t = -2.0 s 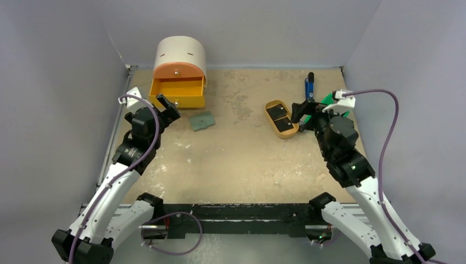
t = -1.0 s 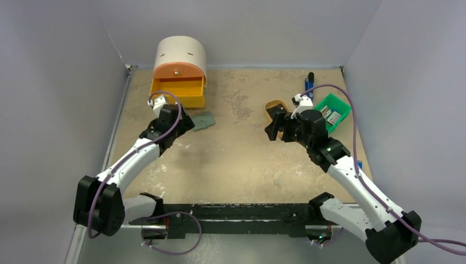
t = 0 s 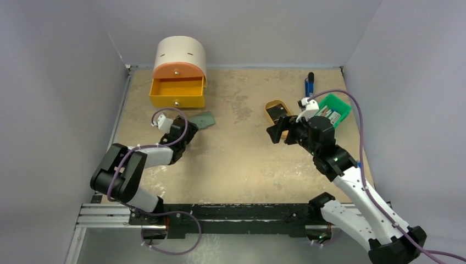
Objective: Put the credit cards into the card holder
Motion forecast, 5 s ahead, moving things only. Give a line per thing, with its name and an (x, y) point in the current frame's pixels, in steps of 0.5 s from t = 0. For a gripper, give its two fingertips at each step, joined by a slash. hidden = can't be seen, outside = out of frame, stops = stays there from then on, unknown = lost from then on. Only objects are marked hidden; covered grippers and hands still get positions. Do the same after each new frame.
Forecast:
green card holder: (202, 121) (202, 121) (202, 121) (202, 122) (204, 129) (211, 133) (215, 136) (215, 137) (220, 141) (236, 152) (237, 152)
robot's left gripper: (187, 134)/(194, 124) (189, 130)/(194, 123) (192, 129)/(194, 126) (193, 130)/(193, 129) (207, 144)/(207, 143) (230, 159)/(230, 159) (198, 136)/(211, 129) (199, 134)/(211, 127) (209, 130)/(217, 127) (234, 141)/(241, 141) (219, 141)/(225, 140)
robot's right gripper: (268, 128)/(286, 126) (270, 130)/(288, 128) (271, 130)/(290, 128) (272, 132)/(291, 130) (272, 134)/(290, 132) (264, 138)/(281, 136) (261, 135)/(277, 133) (262, 134)/(278, 132) (266, 138)/(282, 135) (269, 138)/(285, 137) (257, 130)/(268, 129)

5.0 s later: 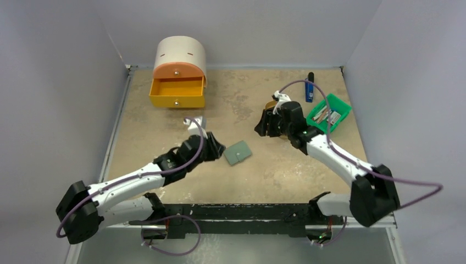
robot's left gripper: (220, 147)/(224, 147) (227, 170)/(227, 170) (233, 169)/(234, 169) (231, 160)/(231, 160) (229, 149)/(230, 149) (222, 155)/(223, 155) (221, 156)/(223, 155) (231, 124)/(235, 122) (229, 134)/(237, 132) (228, 133)/(238, 132) (228, 145)/(241, 146)
robot's right gripper: (256, 128)/(265, 128) (240, 124)/(241, 124) (240, 137)/(240, 137) (251, 152)/(251, 152) (255, 155)/(257, 155) (247, 152)/(254, 152) (246, 149)/(253, 149) (248, 158)/(252, 157) (249, 165)/(255, 164) (244, 164)/(249, 163) (250, 158)/(255, 159)

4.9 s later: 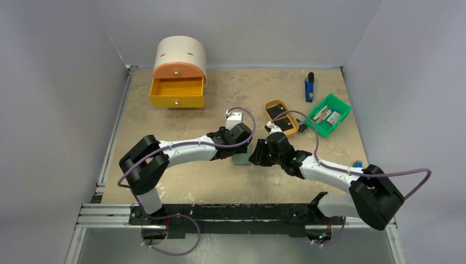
robot's left gripper: (230, 144)/(242, 145) (228, 145)/(242, 146) (230, 148)/(243, 149) (233, 148)/(240, 149) (235, 148)/(236, 148) (228, 145)/(240, 145) (234, 133)/(237, 132) (235, 141)/(236, 141) (226, 157)/(227, 157) (212, 156)/(215, 155) (221, 147)/(230, 144)
robot's right gripper: (250, 159)/(255, 159) (250, 158)/(254, 158) (250, 156)/(253, 156) (250, 156)/(252, 157) (250, 156)/(252, 156) (248, 154)/(255, 154) (245, 167)/(247, 167) (248, 161)/(251, 161) (247, 147)/(250, 147) (248, 138)/(257, 138) (244, 153)/(254, 155)

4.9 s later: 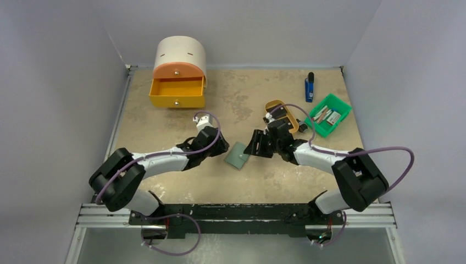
robot's left gripper: (221, 147)/(228, 144) (227, 156)/(234, 154) (225, 158)/(230, 157) (234, 146)/(235, 145) stops
robot's right gripper: (245, 151)/(253, 153) (240, 150)/(249, 151) (242, 142)/(252, 142) (242, 146)/(248, 145) (241, 154)/(248, 152) (239, 153)/(247, 150) (240, 151)/(246, 149) (244, 151)/(245, 151) (250, 152)/(251, 152) (254, 147)/(262, 147) (241, 154)/(253, 151)

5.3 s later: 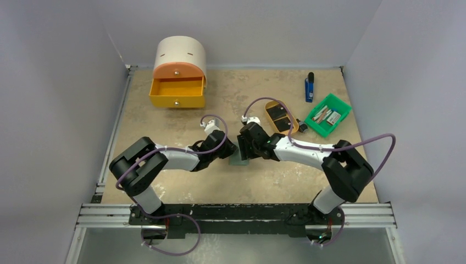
green card holder: (240, 153) (239, 154) (243, 156) (248, 159) (253, 160) (259, 160) (262, 160) (262, 160) (261, 160) (259, 161) (244, 160)
robot's left gripper: (236, 148)/(236, 147) (235, 148)/(236, 148) (228, 147)/(236, 143) (221, 156)/(231, 151) (227, 156)/(236, 151) (241, 152)/(249, 149) (247, 154)/(251, 152) (243, 156)/(250, 153) (245, 156)/(247, 156) (244, 157)/(244, 157) (224, 159)/(225, 159)
robot's right gripper: (243, 154)/(255, 151) (249, 150)/(250, 150) (247, 145)/(247, 145) (249, 156)/(249, 156) (266, 148)/(266, 148) (278, 153)/(278, 153) (285, 159)/(285, 159) (284, 162)/(284, 162) (283, 166)/(283, 166) (282, 168)/(282, 168) (265, 162)/(265, 162)

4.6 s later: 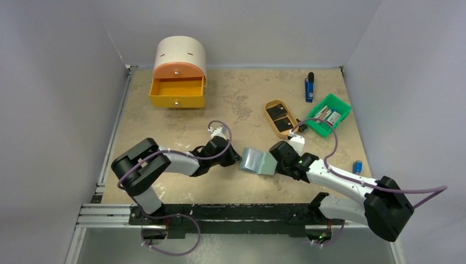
green card holder: (258, 161) (240, 160) (234, 157) stops
robot's left gripper: (241, 158)/(241, 158) (219, 158)/(220, 158) (211, 158)/(212, 158) (219, 149)/(220, 149) stops
robot's right gripper: (281, 167)/(281, 167) (261, 159)/(261, 159) (254, 155)/(254, 155) (253, 154)/(253, 154) (252, 158)/(260, 158) (247, 149)/(257, 148) (228, 149)/(238, 148) (223, 152)/(235, 152) (224, 153)/(236, 153) (226, 153)/(235, 153) (232, 150)/(244, 149)

